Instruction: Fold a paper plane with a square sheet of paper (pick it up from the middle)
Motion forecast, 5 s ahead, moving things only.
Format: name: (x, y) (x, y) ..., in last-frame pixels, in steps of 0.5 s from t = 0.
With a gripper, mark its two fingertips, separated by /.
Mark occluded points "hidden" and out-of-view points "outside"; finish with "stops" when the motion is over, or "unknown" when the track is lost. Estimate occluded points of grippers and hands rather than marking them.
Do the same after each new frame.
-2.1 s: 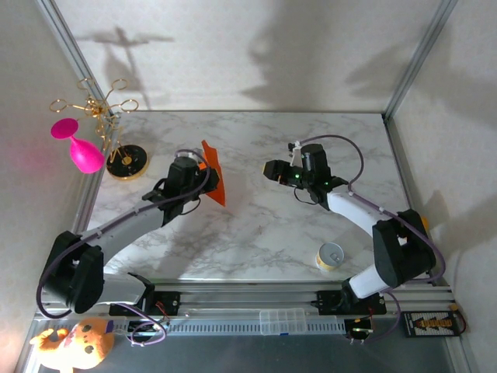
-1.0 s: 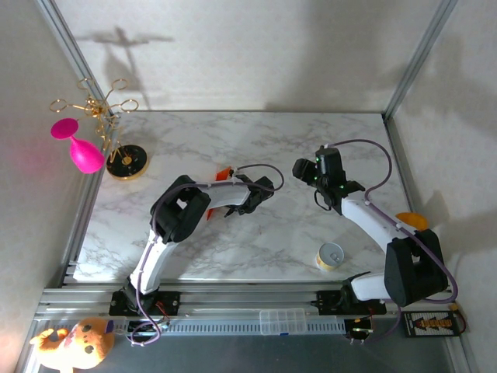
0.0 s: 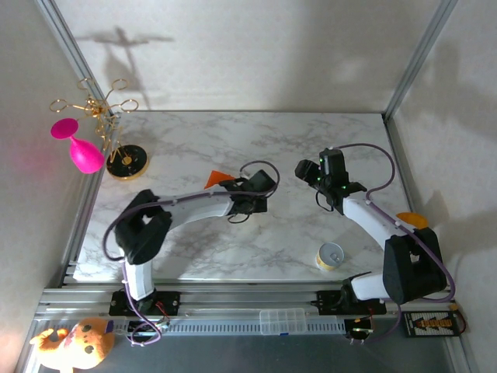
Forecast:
orange folded paper: (217, 188) (216, 191) (222, 194) (239, 196) (254, 203) stops
robot's left gripper: (251, 202)/(258, 202) (214, 195)/(216, 194) (206, 197)/(207, 197) (232, 201)/(234, 201) (249, 208)/(250, 208) (245, 206)/(247, 205) (241, 208)/(242, 208) stops
robot's right gripper: (301, 168)/(315, 176) (290, 173)/(302, 180) (286, 176)/(298, 183) (283, 178)/(294, 185) (263, 201)/(268, 205) (260, 202)/(265, 206) (261, 194)/(268, 199) (263, 203)/(270, 210) (259, 207)/(266, 214) (255, 202)/(260, 208) (256, 207)/(259, 210)

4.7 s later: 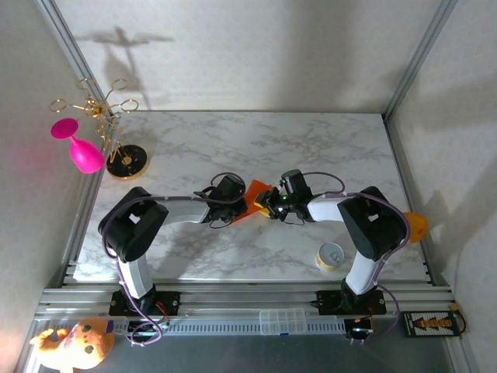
orange folded paper: (253, 199) (254, 201) (259, 192) (263, 191) (264, 192) (265, 194) (266, 196) (268, 198) (266, 200) stops
robot's left gripper: (241, 208)/(243, 207) (239, 209)/(243, 207) (231, 199)/(249, 200) (244, 203)/(257, 214) (251, 202)/(258, 208) (255, 206)/(256, 207) (259, 212)/(259, 212) stops
robot's right gripper: (255, 203)/(260, 209) (260, 209)/(260, 209) (263, 195)/(263, 196) (266, 193)/(266, 194) (264, 195)/(264, 195) (263, 190)/(271, 198) (275, 181)/(284, 192) (276, 184)/(286, 195) (272, 186)/(280, 193) (265, 193)/(271, 198) (259, 193)/(265, 197)

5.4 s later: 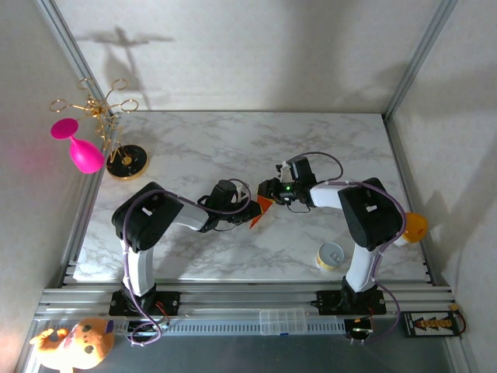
robot's left gripper: (261, 212)/(262, 212) (260, 212)/(262, 211) (260, 212)/(261, 212) (259, 212)/(259, 212) (259, 212)/(259, 211) (258, 212)/(259, 211) (256, 213)/(259, 211) (251, 218)/(253, 216) (250, 217)/(253, 216) (256, 207)/(257, 206) (259, 212)/(259, 212)

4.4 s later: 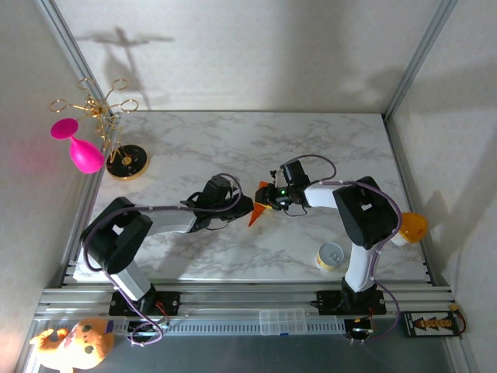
robot's left gripper: (253, 207)/(254, 206) (259, 211)/(260, 211) (259, 213)/(259, 213) (258, 216)/(258, 216) (257, 217)/(257, 217) (255, 219)/(255, 219) (253, 222)/(253, 222) (250, 228)/(250, 228) (255, 216)/(256, 216) (255, 218)/(255, 218) (255, 220)/(255, 220)

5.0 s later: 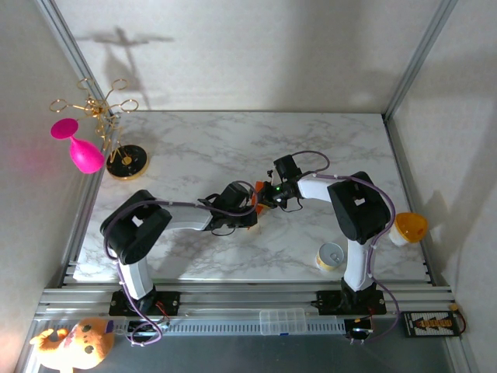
robot's left gripper: (255, 220)/(255, 220) (244, 228)/(244, 228) (253, 212)/(253, 212) (251, 214)/(251, 214) stops
robot's right gripper: (257, 203)/(259, 204) (258, 203)/(259, 204) (257, 202)/(258, 203) (258, 201)/(259, 201) (257, 199)/(258, 199) (256, 206)/(256, 207) (262, 199)/(263, 199) (272, 189)/(272, 190) (288, 174)/(289, 174) (254, 202)/(254, 202) (253, 210)/(253, 210)

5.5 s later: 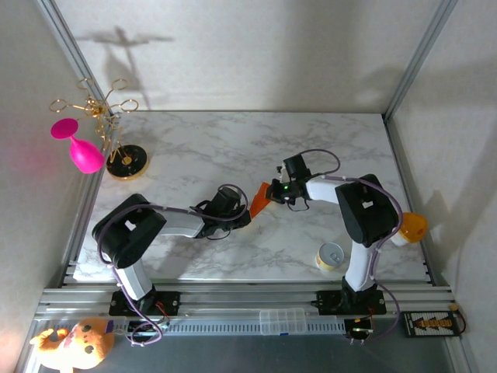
orange folded paper: (261, 200) (261, 200) (260, 200) (260, 200) (260, 202) (257, 198) (219, 183) (220, 199) (228, 202) stops
robot's left gripper: (248, 219)/(248, 219) (247, 211)/(250, 210) (190, 179)/(210, 168) (169, 184)/(191, 170) (169, 186)/(191, 173) (166, 187)/(187, 174) (161, 195)/(179, 178) (180, 205)/(190, 192) (199, 209)/(206, 201) (209, 211)/(214, 205) (219, 206)/(222, 202)
robot's right gripper: (266, 197)/(267, 198) (281, 176)/(288, 178) (263, 186)/(277, 190) (254, 195)/(267, 199) (261, 198)/(269, 200) (264, 193)/(264, 193) (228, 176)/(228, 176) (228, 192)/(228, 192) (237, 196)/(240, 197) (241, 197)/(244, 198) (241, 198)/(244, 199)

